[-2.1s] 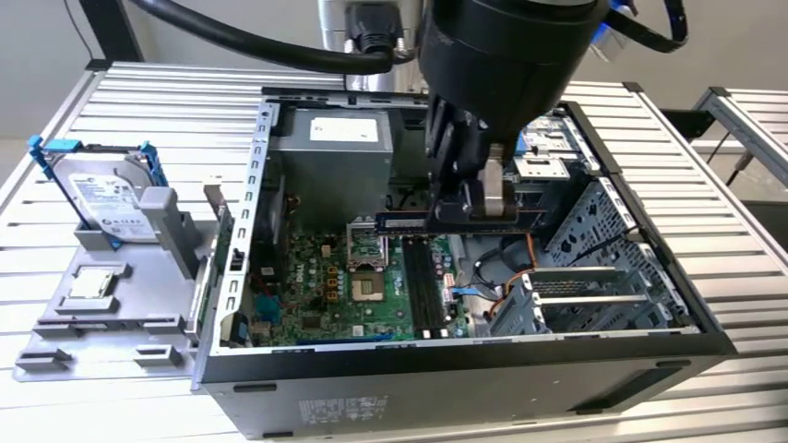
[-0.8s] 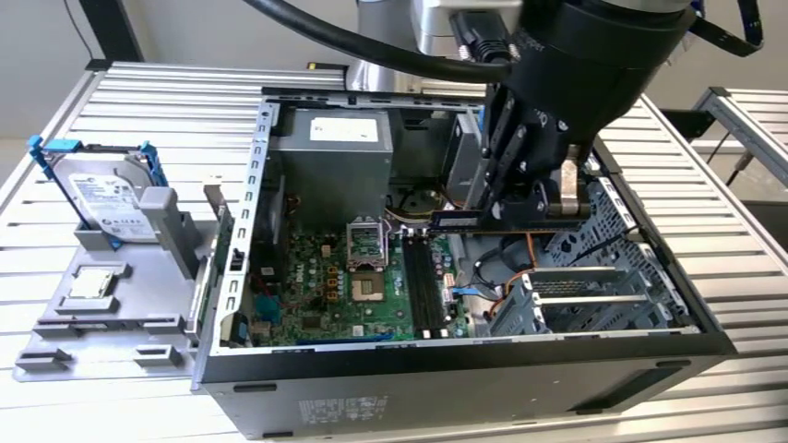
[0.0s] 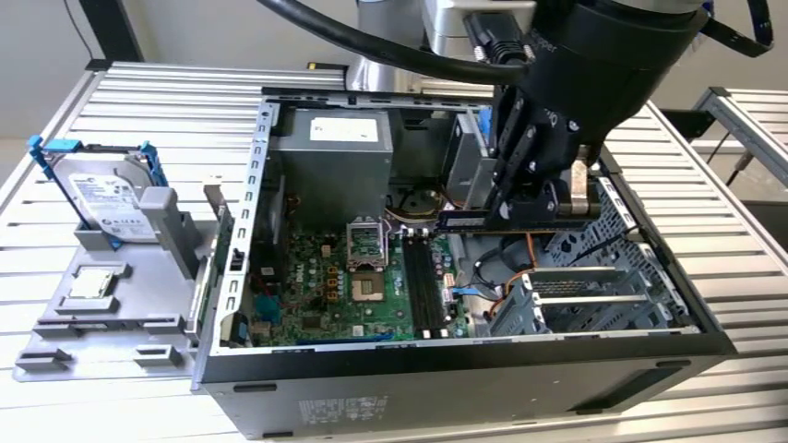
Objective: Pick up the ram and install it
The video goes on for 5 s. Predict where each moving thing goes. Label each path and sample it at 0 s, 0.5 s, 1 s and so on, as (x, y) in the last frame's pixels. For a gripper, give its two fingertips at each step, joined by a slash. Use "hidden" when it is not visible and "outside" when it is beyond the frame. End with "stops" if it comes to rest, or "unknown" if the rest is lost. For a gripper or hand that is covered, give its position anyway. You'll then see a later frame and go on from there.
blue RAM stick: (522, 221) (515, 205) (508, 188) (499, 170) (492, 156) (487, 145) stops
black robot gripper: (497, 218)/(495, 213) (491, 201)/(489, 196) (484, 185)/(482, 180) (476, 168)/(475, 163) (472, 154)/(470, 149) (468, 142)/(466, 137) stops

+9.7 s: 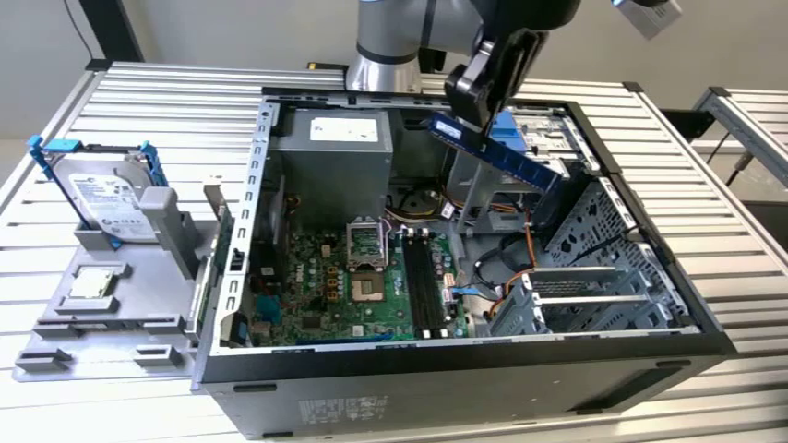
blue RAM stick: (492, 153) (492, 154) (492, 156) (493, 158) (493, 160) (493, 161) (494, 163) (493, 164) stops

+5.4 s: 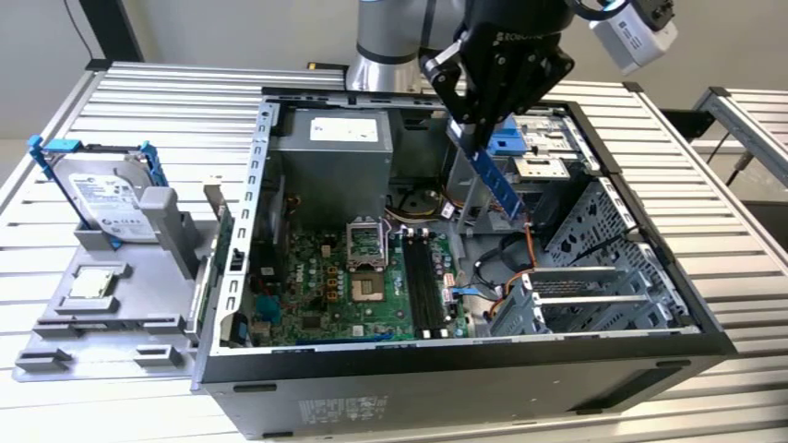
blue RAM stick: (485, 169) (482, 169) (479, 172) (477, 175) (476, 177) (475, 180) (474, 183) stops
black robot gripper: (470, 150)/(475, 148) (468, 151)/(473, 149) (466, 153)/(471, 151) (465, 156)/(470, 154) (465, 159)/(470, 157) (465, 162)/(470, 160) (464, 166)/(469, 163) (464, 167)/(469, 165) stops

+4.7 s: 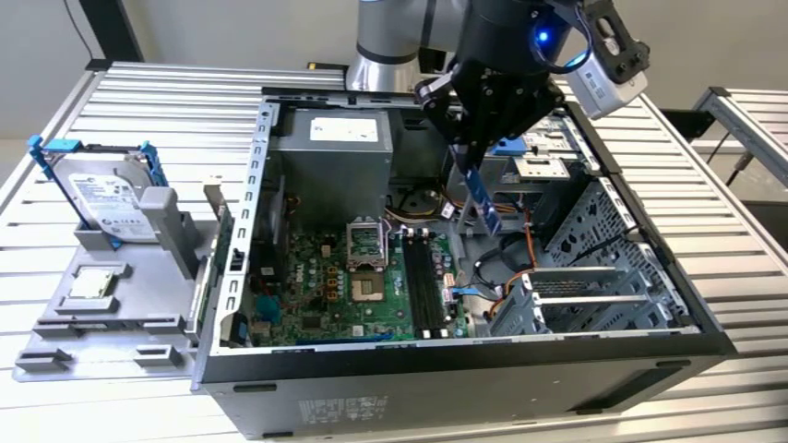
blue RAM stick: (474, 186) (472, 191) (471, 196) (469, 201) (469, 202) (468, 203) (468, 204) (467, 206) (467, 207) (466, 211) (465, 214)
black robot gripper: (464, 170)/(469, 167) (463, 175)/(468, 173) (462, 180)/(466, 179) (460, 185)/(465, 184) (460, 186)/(465, 185) (460, 187)/(465, 186) (459, 188)/(464, 187) (459, 190)/(464, 189) (458, 192)/(463, 191) (456, 195)/(462, 194) (455, 198)/(461, 197)

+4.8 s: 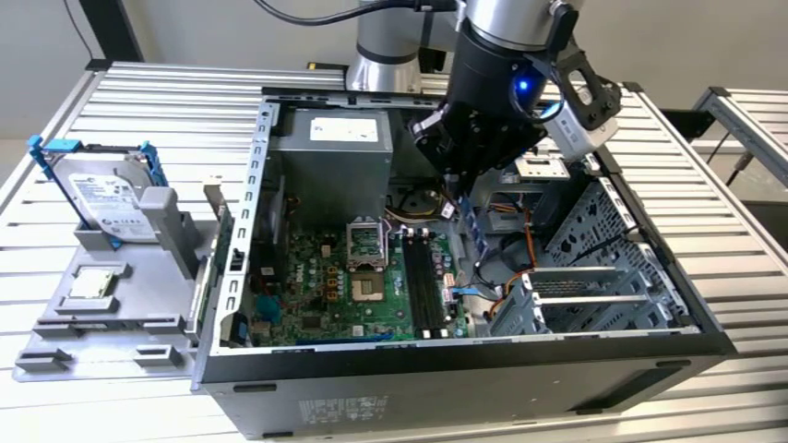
blue RAM stick: (465, 213) (464, 217) (462, 220) (461, 224) (460, 228) (459, 232) (457, 236) (455, 241) (453, 244) (451, 247) (450, 251)
black robot gripper: (456, 197)/(462, 196) (455, 201)/(461, 200) (454, 205)/(460, 203) (453, 209)/(459, 207) (452, 213)/(458, 211) (451, 217)/(456, 215) (450, 221)/(455, 220) (449, 226)/(454, 225) (448, 229)/(453, 228) (447, 232)/(451, 231) (445, 237)/(450, 235)

